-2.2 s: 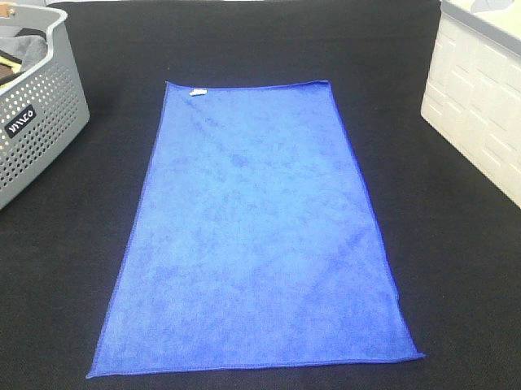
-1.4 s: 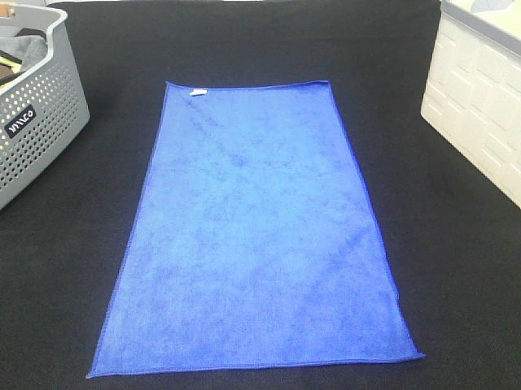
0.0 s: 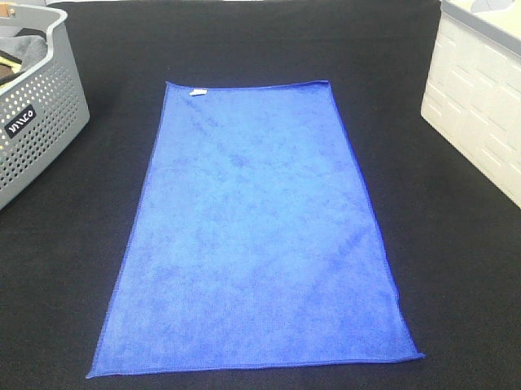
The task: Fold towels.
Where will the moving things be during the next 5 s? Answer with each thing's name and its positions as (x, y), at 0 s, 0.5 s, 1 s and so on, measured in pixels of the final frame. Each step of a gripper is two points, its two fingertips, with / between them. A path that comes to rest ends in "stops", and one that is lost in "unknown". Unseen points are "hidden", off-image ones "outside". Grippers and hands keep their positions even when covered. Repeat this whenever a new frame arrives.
left gripper: outside outside outside outside outside outside outside (115, 296)/(71, 319) (130, 296)/(89, 318) (141, 299)/(120, 313) (128, 315)/(121, 322)
right gripper: outside outside outside outside outside (479, 277)/(519, 301) (432, 286)/(485, 308) (386, 295)/(451, 315) (361, 297)/(427, 317) (364, 302)/(397, 315) (376, 319)/(386, 325)

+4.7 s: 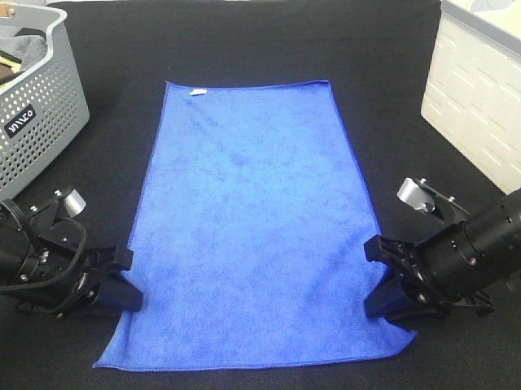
blue towel: (253, 241) (250, 254) (248, 267) (245, 273) (242, 213) (241, 184) (241, 160) (242, 148) stops
left gripper: (141, 301)/(133, 309) (116, 328)/(110, 334) (91, 354)/(87, 359) (78, 360)/(74, 365) (107, 243)/(103, 248) (127, 167)/(123, 171) (144, 97)/(141, 101) (153, 81)/(149, 85) (162, 87)/(143, 94) (175, 104)/(132, 113) (159, 146)/(111, 162)
right gripper: (367, 308)/(379, 314) (384, 328)/(393, 334) (401, 348)/(408, 353) (406, 354)/(411, 359) (371, 230)/(376, 234) (347, 161)/(352, 164) (326, 101)/(330, 105) (318, 90)/(323, 94) (312, 94)/(332, 100) (305, 106)/(351, 115) (314, 113)/(362, 128)

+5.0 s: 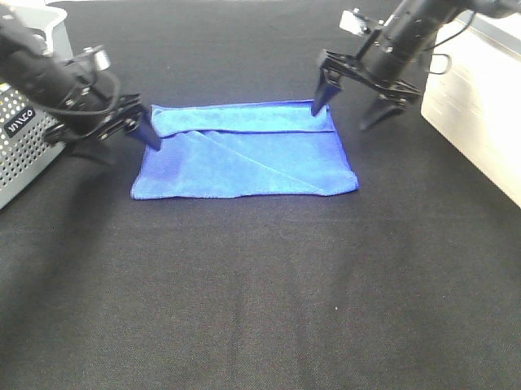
blue towel: (243, 152) (243, 152) (243, 152) (243, 152) (240, 161) (236, 184) (234, 185) (232, 166) stops
left gripper: (159, 146)/(111, 162) (152, 170)/(104, 188) (155, 173)/(112, 191) (155, 182)/(138, 190) (138, 191)/(133, 195) (115, 214)/(110, 217) (110, 200)/(106, 204) (120, 151)/(116, 154) (135, 154)/(123, 160) (147, 151)/(107, 161) (162, 160)/(117, 173)
right gripper: (314, 113)/(362, 128) (327, 147)/(378, 163) (328, 165)/(374, 177) (330, 176)/(350, 181) (339, 186)/(345, 189) (350, 211)/(355, 214) (348, 200)/(353, 203) (335, 154)/(340, 157) (323, 155)/(341, 159) (316, 150)/(359, 160) (315, 149)/(363, 160)

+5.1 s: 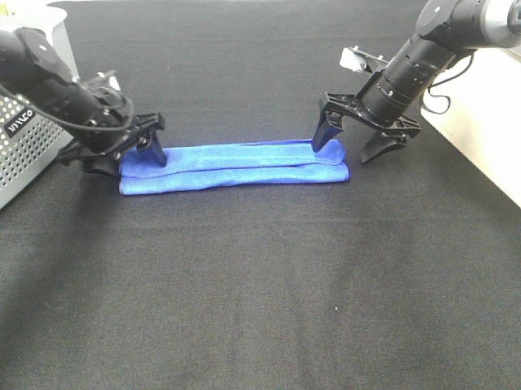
blue towel: (232, 167) (217, 168) (226, 163) (235, 156) (254, 160) (253, 160) (254, 160) (255, 161) stops
left gripper: (164, 162)/(120, 175) (135, 168)/(126, 172) (176, 142)/(170, 146) (222, 114)/(216, 118) (300, 130)/(263, 149) (249, 64)/(200, 84) (186, 63)/(137, 78) (178, 69)/(129, 83) (176, 73)/(127, 86) outside outside
right gripper: (315, 149)/(363, 160) (315, 149)/(363, 162) (322, 140)/(373, 153) (329, 131)/(383, 144) (350, 132)/(409, 139) (308, 107)/(367, 125) (219, 94)/(268, 126) (233, 130)/(279, 157) (280, 132)/(328, 153) (331, 103)/(391, 116) (393, 85)/(466, 90)

